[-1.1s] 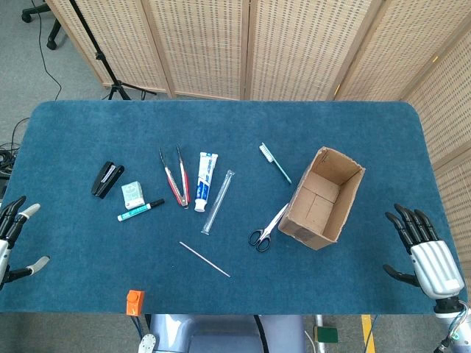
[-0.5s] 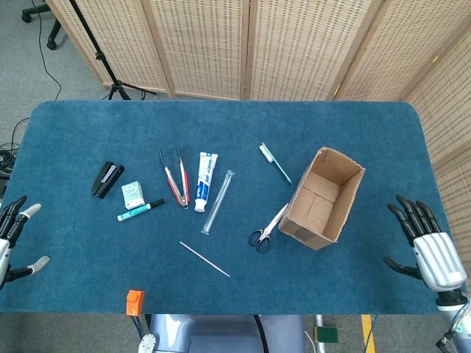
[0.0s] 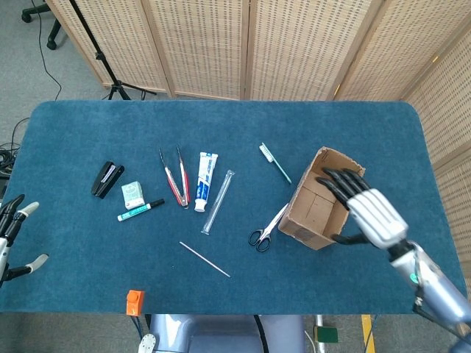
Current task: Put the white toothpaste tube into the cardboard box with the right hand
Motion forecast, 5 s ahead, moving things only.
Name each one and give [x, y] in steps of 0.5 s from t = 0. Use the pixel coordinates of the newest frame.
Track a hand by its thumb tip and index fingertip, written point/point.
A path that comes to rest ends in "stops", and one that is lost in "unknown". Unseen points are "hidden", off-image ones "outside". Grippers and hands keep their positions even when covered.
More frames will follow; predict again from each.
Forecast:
white toothpaste tube: [205, 181] [205, 181] [205, 181] [204, 181] [203, 190] [206, 206] [211, 216] [212, 218] [212, 218] [214, 218] [223, 219]
straw in clear wrapper: [218, 202] [218, 202] [218, 202] [218, 202] [220, 203] [224, 206] [227, 211] [228, 212] [228, 212] [230, 211] [238, 212]
left robot hand: [48, 255]/[38, 204] [46, 249]/[38, 198] [48, 246]/[40, 196] [47, 245]/[39, 194] [48, 245]/[40, 194] [50, 246]/[43, 196] [53, 246]/[46, 196] stops
right robot hand: [332, 237]/[316, 179] [245, 200]/[222, 165] [202, 199]/[197, 187] [201, 203]/[196, 196] [204, 214]/[199, 208] [207, 229]/[197, 223] [207, 233]/[187, 225] [201, 233]/[181, 228] [200, 241]/[183, 238] [215, 230]/[198, 224] [225, 228]/[209, 228]

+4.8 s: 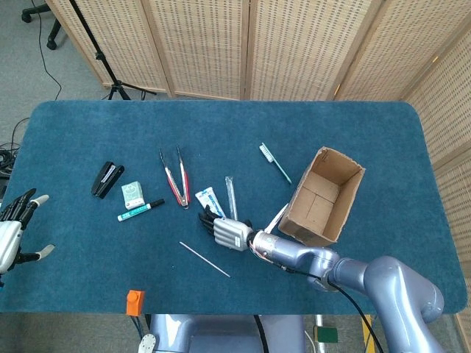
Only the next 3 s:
white toothpaste tube: [219, 216] [227, 223] [217, 215] [244, 170] [316, 165] [322, 177] [323, 183]
right robot hand: [224, 229]/[205, 227] [227, 227]/[214, 230] [218, 219]/[204, 227] [247, 169]/[228, 183] [327, 156]/[299, 178] [338, 170]/[307, 181] [360, 178]/[320, 152]

